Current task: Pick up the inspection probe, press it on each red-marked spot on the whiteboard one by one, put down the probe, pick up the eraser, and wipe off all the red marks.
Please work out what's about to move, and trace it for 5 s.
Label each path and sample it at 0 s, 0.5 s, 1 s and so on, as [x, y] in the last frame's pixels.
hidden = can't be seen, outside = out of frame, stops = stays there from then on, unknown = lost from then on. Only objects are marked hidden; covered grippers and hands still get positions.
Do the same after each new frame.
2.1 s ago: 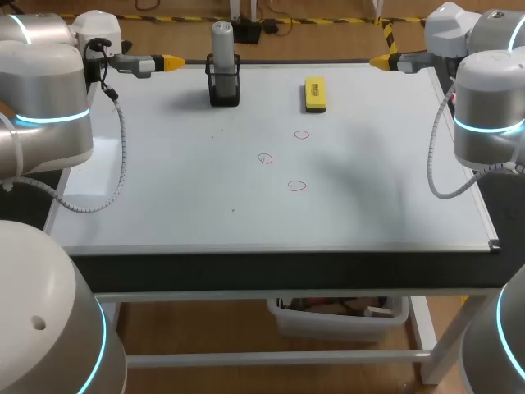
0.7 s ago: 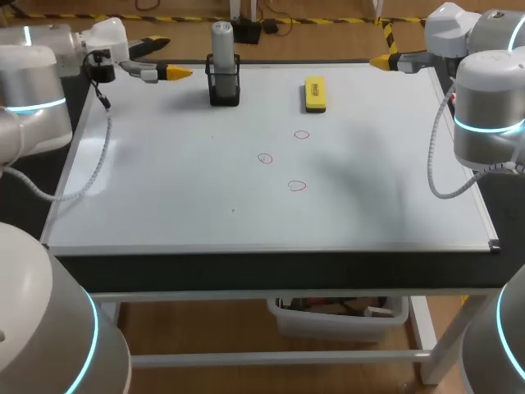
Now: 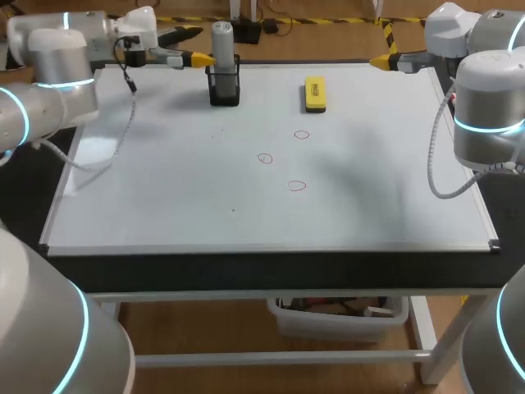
gray cylindrical inspection probe: [224, 61] [224, 61] [224, 61] [224, 61] [224, 62] [221, 54] [218, 34] [200, 21] [169, 26] [146, 50] [139, 64]
robot's left gripper: [207, 42] [228, 49] [237, 46] [237, 45] [234, 44] [231, 36] [227, 13] outside [176, 0] [153, 32] [146, 46]

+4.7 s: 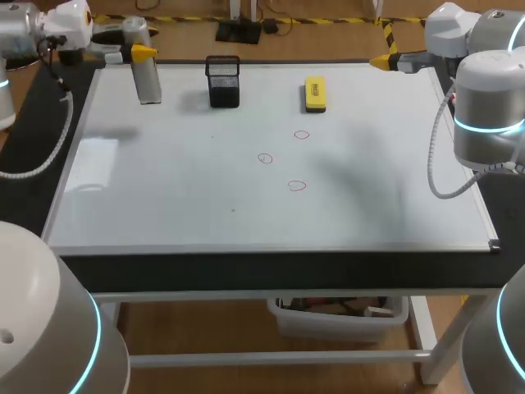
gray cylindrical inspection probe: [142, 60] [137, 67] stops
robot's right gripper: [397, 43] [397, 43] [382, 43] [363, 38] [350, 39] [348, 36] [330, 49] [320, 64] [313, 77] [313, 90] [312, 94]

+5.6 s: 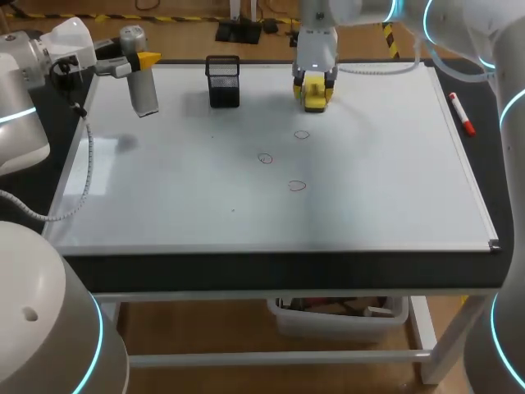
gray cylindrical inspection probe: [139, 71] [139, 71] [139, 71] [139, 71] [139, 71] [139, 71] [139, 71] [147, 72] [187, 79] [223, 95] [251, 111]
yellow whiteboard eraser: [315, 94] [317, 92] [329, 94] [347, 99] [360, 103] [367, 106] stops
robot's left gripper: [146, 47] [146, 47] [146, 47] [146, 47] [146, 47] [146, 47] [146, 47] [148, 46] [197, 51] [233, 78] [266, 90]
robot's right gripper: [314, 96] [316, 94] [331, 93] [349, 102] [363, 107] [368, 108] stops

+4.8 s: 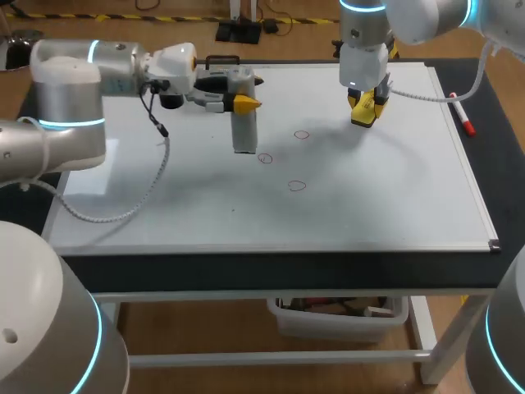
gray cylindrical inspection probe: [243, 109] [259, 115] [264, 118] [264, 119] [264, 120] [263, 121] [260, 119] [255, 115] [218, 95] [176, 88] [151, 86]
robot's left gripper: [254, 89] [274, 96] [276, 98] [274, 100] [275, 103] [275, 104] [275, 104] [268, 98] [229, 76] [184, 66] [154, 64]

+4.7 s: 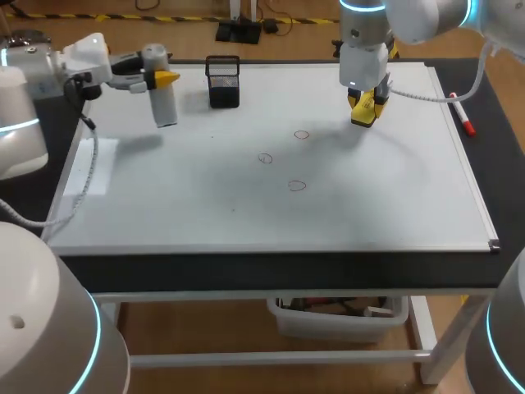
gray cylindrical inspection probe: [160, 85] [144, 86] stops
yellow whiteboard eraser: [367, 108] [365, 109] [319, 115] [273, 120] [251, 132] [249, 143] [252, 150] [257, 155] [265, 156] [277, 149] [290, 136]
robot's left gripper: [168, 64] [152, 65] stops
robot's right gripper: [368, 110] [366, 111] [315, 112] [265, 119] [250, 136] [249, 147] [255, 153] [258, 159] [267, 160] [279, 161] [285, 145]

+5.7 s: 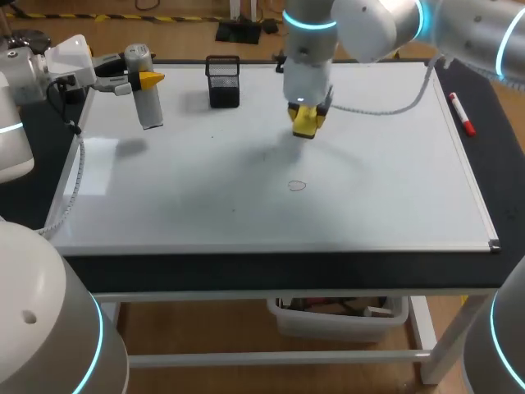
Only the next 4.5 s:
gray cylindrical inspection probe: [144, 86] [144, 86] [144, 86] [144, 86] [180, 96] [215, 105] [250, 112] [282, 107] [300, 99] [304, 94]
yellow whiteboard eraser: [307, 118] [335, 117] [364, 116] [392, 115] stops
robot's left gripper: [152, 64] [152, 64] [152, 64] [152, 64] [162, 71] [212, 88] [264, 95] [296, 89] [314, 81] [317, 75]
robot's right gripper: [309, 120] [356, 112] [388, 120] [392, 118] stops

